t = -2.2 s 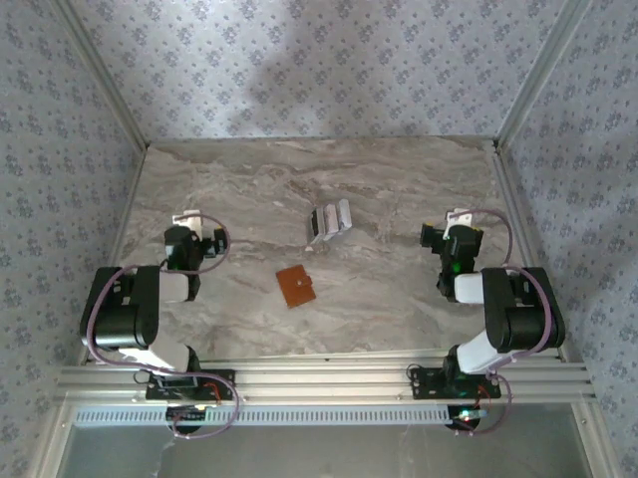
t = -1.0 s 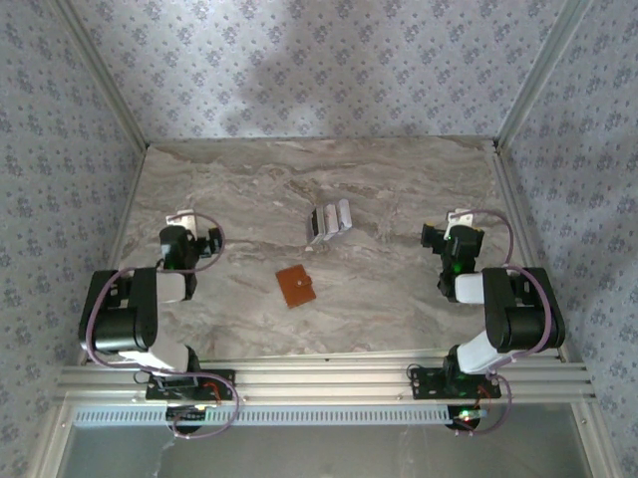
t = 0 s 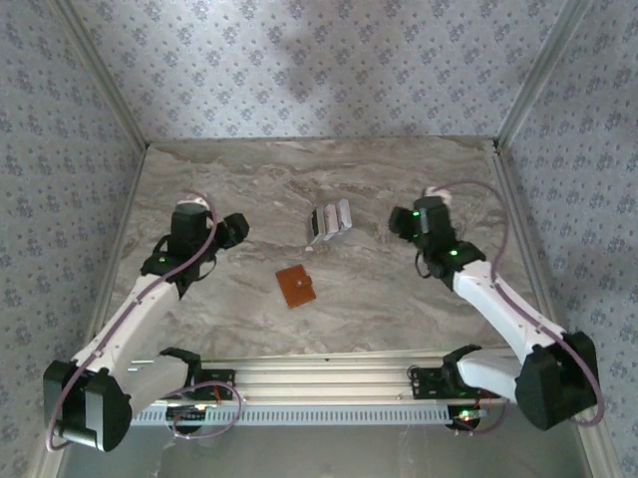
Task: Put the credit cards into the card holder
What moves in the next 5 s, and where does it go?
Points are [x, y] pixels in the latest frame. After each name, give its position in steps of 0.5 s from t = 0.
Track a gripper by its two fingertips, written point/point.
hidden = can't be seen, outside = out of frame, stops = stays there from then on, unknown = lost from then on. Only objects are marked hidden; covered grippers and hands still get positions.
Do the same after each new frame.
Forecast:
brown leather card holder: [296, 286] [296, 286] [297, 285] [300, 283] [301, 282] [302, 282] [308, 282] [316, 282] stops
robot's left gripper: [222, 230]/[242, 221] [269, 268]/[273, 266] [283, 277]/[284, 276] [286, 275]/[288, 274] [288, 271]/[289, 271] [290, 272]/[291, 271] [293, 271]/[294, 271] [305, 271]/[306, 271] stops
robot's right gripper: [399, 213]/[425, 221] [310, 267]/[316, 265] [292, 283]/[302, 278] [297, 281]/[306, 276] [304, 271]/[305, 271] [315, 270]/[315, 270] [347, 272]/[348, 272] [340, 273]/[348, 272] [323, 266]/[333, 266] [318, 272]/[329, 271] [325, 270]/[328, 270]

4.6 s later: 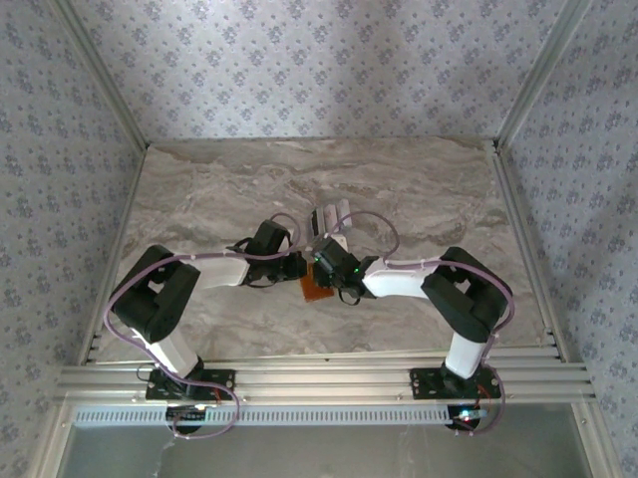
brown leather card holder: [316, 282] [316, 282] [316, 281] [314, 280] [323, 283] [330, 287] [332, 287] [332, 283] [329, 279] [327, 283] [325, 287]
robot's left gripper: [304, 271]/[305, 271] [304, 271]/[305, 271] [304, 271]/[305, 271] [302, 270]/[303, 270] [305, 276]/[313, 274] [305, 285]/[306, 284] [316, 288]/[316, 288] [317, 288]/[317, 288] [305, 280]/[305, 280] [287, 275]/[288, 274] [294, 278]/[298, 276]
robot's right gripper: [318, 272]/[329, 271] [326, 270]/[327, 270] [322, 270]/[327, 270] [322, 268]/[323, 268] [326, 270]/[327, 270] [341, 272]/[342, 272] [325, 269]/[327, 269] [320, 277]/[322, 276] [334, 275]/[336, 274] [307, 290]/[323, 285] [303, 286]/[321, 283]

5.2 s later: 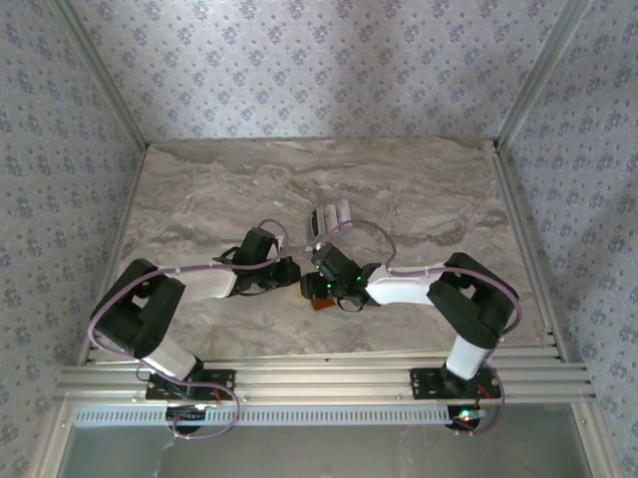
brown leather card holder: [325, 288] [326, 289] [338, 289] [351, 281] [350, 282] [348, 283] [347, 286] [346, 288] [345, 285] [350, 278] [342, 278]
robot's left gripper: [300, 276]/[301, 276] [310, 275]/[310, 275] [315, 279]/[315, 279] [315, 279]/[315, 279] [315, 280]/[315, 280] [315, 281]/[315, 280] [315, 281]/[315, 281] [315, 286]/[318, 285] [316, 307]/[320, 307] [325, 311]/[330, 310] [318, 282]/[323, 280]
robot's right gripper: [305, 286]/[320, 284] [308, 286]/[322, 285] [317, 283]/[335, 282] [327, 273]/[341, 273] [338, 286]/[357, 283] [334, 290]/[358, 285] [336, 300]/[360, 293] [337, 302]/[363, 294] [341, 294]/[367, 290] [340, 295]/[365, 293] [326, 300]/[349, 298]

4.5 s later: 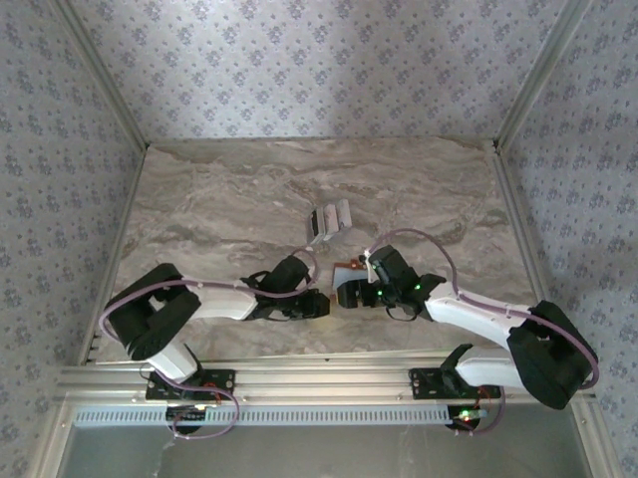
brown leather card holder: [350, 278] [342, 278] [334, 279] [328, 279] [322, 279] [317, 280] [314, 278] [316, 279] [319, 280] stops
robot's left gripper: [325, 311]/[330, 310] [318, 282]/[323, 280] [322, 279]/[327, 277] [322, 279]/[327, 277] [295, 267]/[300, 264] [289, 267]/[294, 264] [292, 270]/[295, 267] [304, 282]/[304, 282] stops
robot's right gripper: [340, 295]/[365, 293] [326, 300]/[349, 298] [313, 295]/[335, 290] [325, 295]/[341, 291] [317, 293]/[319, 293] [304, 305]/[318, 296] [295, 300]/[316, 292] [292, 297]/[311, 291] [303, 291]/[323, 285] [308, 273]/[328, 267] [322, 280]/[342, 275]

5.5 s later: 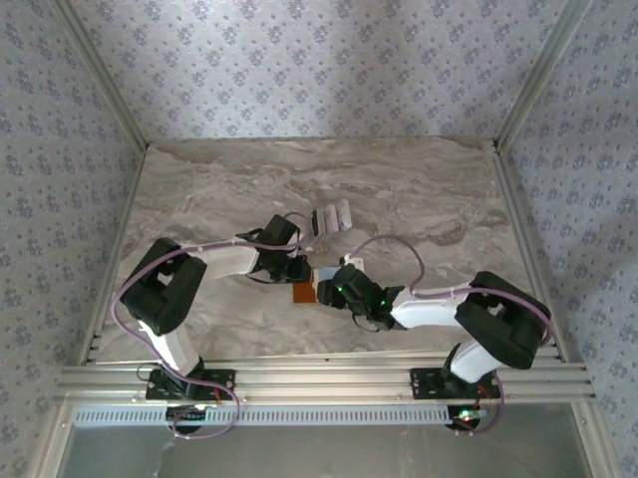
robot's right gripper: [323, 289]/[340, 290] [326, 286]/[344, 285] [325, 272]/[332, 271] [332, 274]/[342, 271] [334, 272]/[346, 269] [332, 270]/[341, 268] [334, 267]/[335, 267] [322, 266]/[328, 265] [318, 274]/[333, 274] [318, 290]/[336, 290] [315, 286]/[334, 284]

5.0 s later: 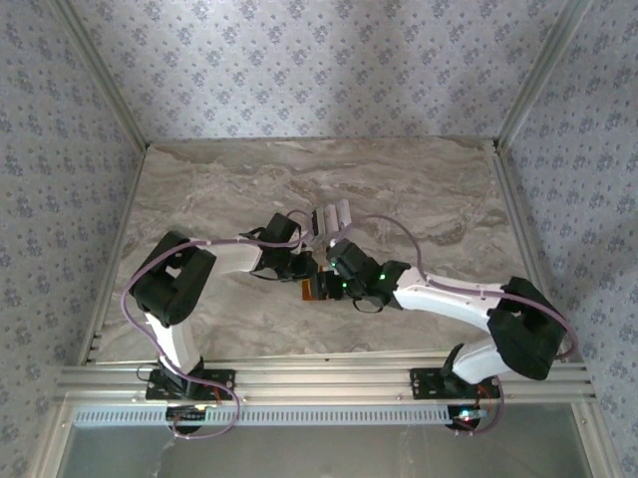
brown leather card holder: [332, 282] [332, 281] [332, 281] [331, 281] [308, 284] [304, 283] [304, 285] [312, 286] [325, 286] [335, 286] [337, 287]
robot's left gripper: [315, 277]/[317, 277] [315, 277]/[316, 277] [315, 277]/[316, 277] [313, 276]/[316, 275] [286, 281]/[294, 276] [273, 272]/[279, 268] [268, 287]/[271, 285] [269, 287]/[272, 285] [283, 280]/[289, 278] [299, 267]/[305, 264] [318, 260]/[323, 258]
robot's right gripper: [315, 287]/[334, 285] [333, 276]/[352, 275] [329, 280]/[347, 278] [313, 279]/[329, 278] [306, 284]/[322, 283] [302, 283]/[319, 282] [283, 284]/[298, 281] [277, 290]/[294, 287] [297, 291]/[319, 288] [306, 286]/[329, 283] [318, 278]/[339, 276]

